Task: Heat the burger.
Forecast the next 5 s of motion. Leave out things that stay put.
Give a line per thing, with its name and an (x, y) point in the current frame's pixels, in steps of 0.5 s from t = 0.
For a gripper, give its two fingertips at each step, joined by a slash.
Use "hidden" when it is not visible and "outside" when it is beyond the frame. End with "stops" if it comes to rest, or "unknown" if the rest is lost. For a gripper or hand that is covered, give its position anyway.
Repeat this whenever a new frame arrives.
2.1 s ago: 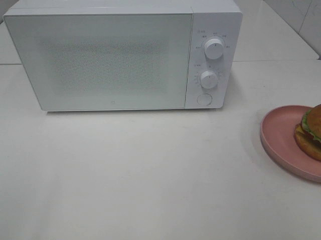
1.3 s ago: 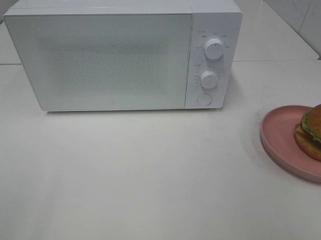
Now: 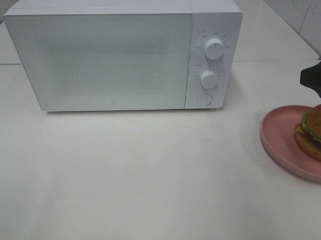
black robot gripper: outside (300, 58)/(305, 58) (270, 70)/(275, 70) (240, 82)/(244, 82) (219, 95)/(223, 95) (217, 102)/(221, 102) (226, 99)/(228, 101) (229, 106)/(229, 110) (219, 111)/(219, 115) (209, 106)/(209, 110) (205, 100)/(205, 104)

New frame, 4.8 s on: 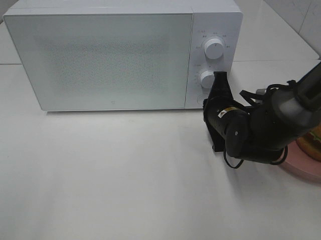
white microwave door: (105, 61) (105, 61) (105, 61) (98, 76) (85, 96) (77, 104) stops
black robot gripper: (205, 101)/(206, 104) (205, 100)/(205, 103) (204, 98)/(204, 102) (203, 97)/(203, 100) (202, 97)/(203, 100) (204, 97)/(205, 100) (205, 103)/(206, 106) (209, 119)/(211, 122) (238, 138)/(242, 139) (267, 154)/(272, 154) (260, 162)/(275, 157)

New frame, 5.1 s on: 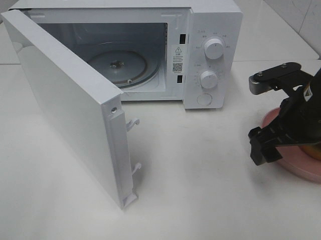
pink plate: (317, 143) (317, 143) (317, 143) (319, 143) (320, 143) (320, 143) (320, 151) (320, 150) (320, 144) (320, 140) (312, 132)
burger: (320, 133) (320, 133) (320, 133) (320, 133) (320, 132) (320, 132) hidden hidden hidden (320, 122) (317, 108)
black robot gripper: (256, 164)/(274, 157) (253, 167)/(274, 151) (251, 161)/(272, 146) (260, 160)/(271, 149) (271, 159)/(279, 150) (284, 158)/(288, 152) (295, 170)/(299, 164) (303, 177)/(306, 170) (309, 182)/(311, 175) (312, 182)/(314, 175) (313, 178)/(314, 171)

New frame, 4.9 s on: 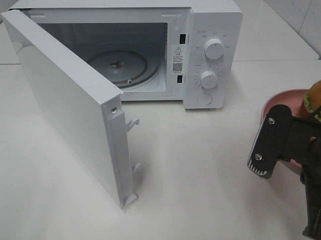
pink plate: (317, 134) (294, 123) (268, 124) (240, 127) (224, 131) (208, 131) (182, 120) (160, 110) (141, 101) (129, 89) (123, 80)
burger: (320, 111) (303, 98) (272, 97) (238, 99) (220, 103) (203, 104) (177, 95) (153, 86) (136, 82) (124, 73) (118, 64)
black robot gripper: (314, 180)/(316, 173) (305, 169)/(306, 162) (291, 163)/(292, 157) (277, 159)/(278, 152) (265, 161)/(266, 154) (251, 160)/(252, 154) (227, 143)/(228, 137) (203, 130)/(205, 124) (181, 121)/(182, 116) (165, 104)/(167, 99) (155, 94)/(157, 90)

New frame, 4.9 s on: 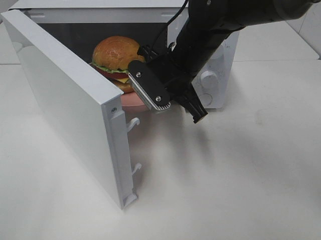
pink plate: (124, 81) (121, 76) (119, 71) (117, 67) stops
burger: (118, 65) (116, 60) (115, 54) (113, 50) stops
black robot gripper: (156, 95)/(158, 91) (150, 91)/(152, 86) (145, 87)/(146, 82) (139, 83)/(140, 78) (137, 85)/(138, 77) (135, 93)/(136, 72) (140, 99)/(140, 69) (154, 99)/(151, 64) (174, 98)/(173, 60) (198, 109)/(201, 70) (224, 136)/(237, 112)

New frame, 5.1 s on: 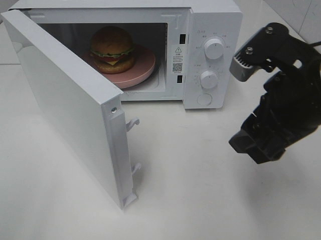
black robot gripper: (231, 143)/(246, 126) (291, 173)/(302, 165) outside outside outside outside outside outside outside outside outside

